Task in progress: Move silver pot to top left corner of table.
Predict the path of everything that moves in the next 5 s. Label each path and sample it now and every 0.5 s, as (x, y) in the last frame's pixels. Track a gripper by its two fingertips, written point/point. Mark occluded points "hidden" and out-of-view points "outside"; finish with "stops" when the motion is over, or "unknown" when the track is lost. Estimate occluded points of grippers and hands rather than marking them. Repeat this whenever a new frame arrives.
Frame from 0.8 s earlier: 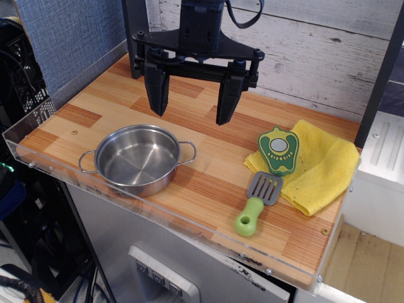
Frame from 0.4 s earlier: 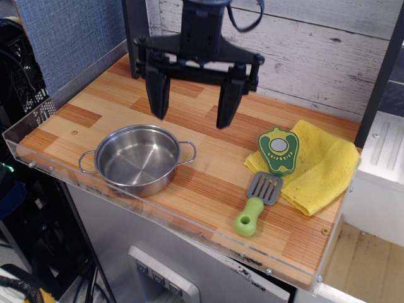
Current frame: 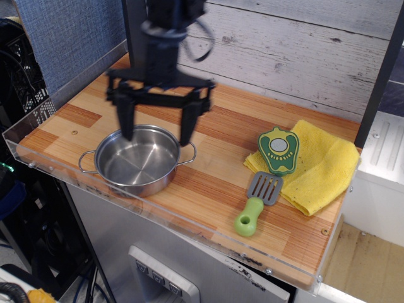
silver pot: (138, 160) (138, 160) (138, 160) (138, 160) (133, 159) (126, 157) (115, 153) (116, 151) (88, 147) (85, 126) (110, 100)
black robot gripper: (128, 140)/(184, 146) (106, 168)/(157, 174) (115, 165)/(166, 172) (122, 166)/(172, 177) (119, 177)/(168, 188) (121, 184)/(162, 194) (137, 175)/(153, 182) (143, 168)/(155, 172) (122, 157)/(134, 160) (121, 131)/(133, 134) (143, 105)/(153, 108)

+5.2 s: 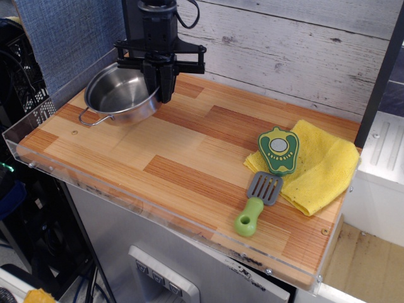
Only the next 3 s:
black robot gripper: (155, 100)/(165, 103) (155, 99)/(165, 102) (153, 93)/(163, 96) (152, 95)/(162, 98) (151, 102)/(162, 105) (139, 103)/(174, 105) (132, 89)/(174, 90)

